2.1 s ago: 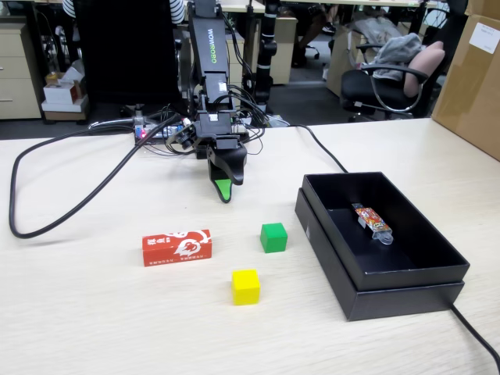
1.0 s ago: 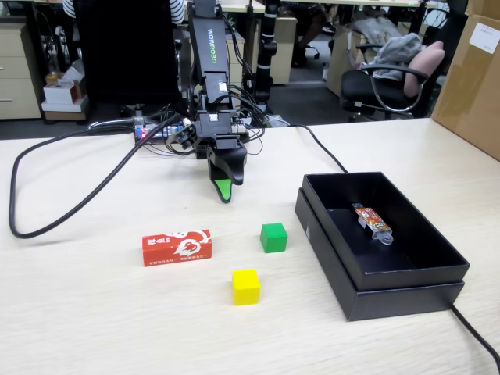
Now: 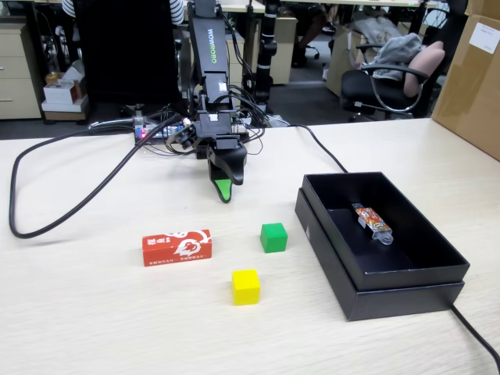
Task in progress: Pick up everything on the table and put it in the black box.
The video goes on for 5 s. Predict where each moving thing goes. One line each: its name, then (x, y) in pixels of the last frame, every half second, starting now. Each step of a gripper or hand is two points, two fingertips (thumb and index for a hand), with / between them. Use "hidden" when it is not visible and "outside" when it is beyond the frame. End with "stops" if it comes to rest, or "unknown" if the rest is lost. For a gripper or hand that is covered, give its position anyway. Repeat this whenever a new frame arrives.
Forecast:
green cube: (273, 237) (273, 237) (273, 237) (273, 237) (273, 237) (273, 237) (273, 237) (273, 237) (273, 237) (270, 227) (260, 201)
black robot gripper: (226, 202)/(238, 184) (226, 202)/(238, 184) (226, 202)/(238, 184) (226, 202)/(238, 184) (226, 201)/(239, 184) (230, 193)/(245, 180) (245, 171)/(263, 168) (256, 187)/(276, 193) (264, 213)/(283, 227) (264, 221)/(282, 236) (255, 199)/(268, 210)
human hand: outside outside (35, 127)/(50, 134) (72, 132)/(87, 135) (64, 134)/(80, 135) (65, 137)/(81, 137) (54, 138)/(65, 139) (25, 137)/(34, 138) outside outside outside

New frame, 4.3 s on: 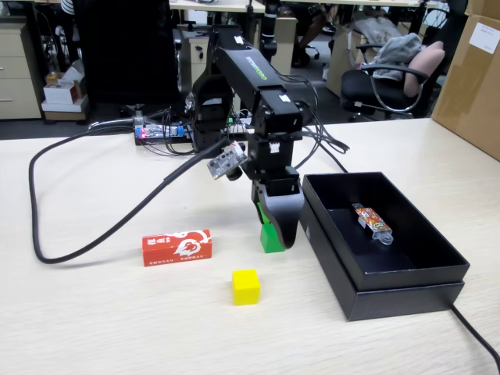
green cube: (273, 237) (264, 211) (255, 185) (295, 147) (333, 147) (343, 196) (345, 212) stops
black robot gripper: (268, 230)/(287, 247) (259, 208)/(274, 221) (250, 186)/(260, 194) (289, 151)/(303, 154) (326, 150)/(343, 154) (326, 155)/(348, 157) (273, 178)/(286, 186) (202, 213)/(203, 231) (181, 234)/(177, 256) (182, 229)/(179, 250) (183, 239)/(181, 264)

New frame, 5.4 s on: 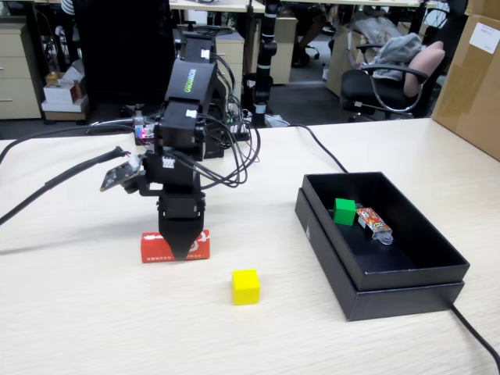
small red carton: (175, 246) (213, 194) (344, 154) (354, 190) (363, 226) stops
yellow cube: (246, 287) (246, 287) (246, 287) (246, 287) (246, 287) (246, 287) (246, 287) (246, 287) (245, 282) (241, 277) (265, 224)
black robot gripper: (181, 245)/(180, 259) (217, 194)/(221, 202) (333, 155)/(351, 158) (337, 170)/(362, 174) (341, 184)/(373, 191) (273, 204)/(291, 214) (238, 247)/(248, 265) (241, 270)/(249, 292) (240, 278)/(245, 297) (238, 277)/(240, 294) (258, 226)/(265, 239)

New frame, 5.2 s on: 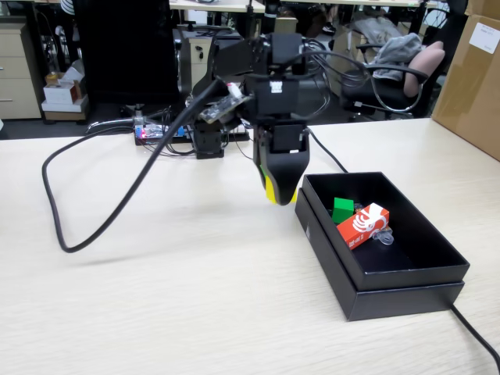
yellow cube: (281, 190) (330, 160) (330, 193) (329, 218) (329, 223) stops
black robot gripper: (273, 192)/(284, 204) (322, 164)/(338, 172) (323, 195)/(336, 205) (323, 162)/(352, 162) (297, 167)/(324, 170) (264, 181)/(287, 191) (236, 191)/(254, 203) (226, 182)/(241, 181) (220, 187)/(235, 174) stops

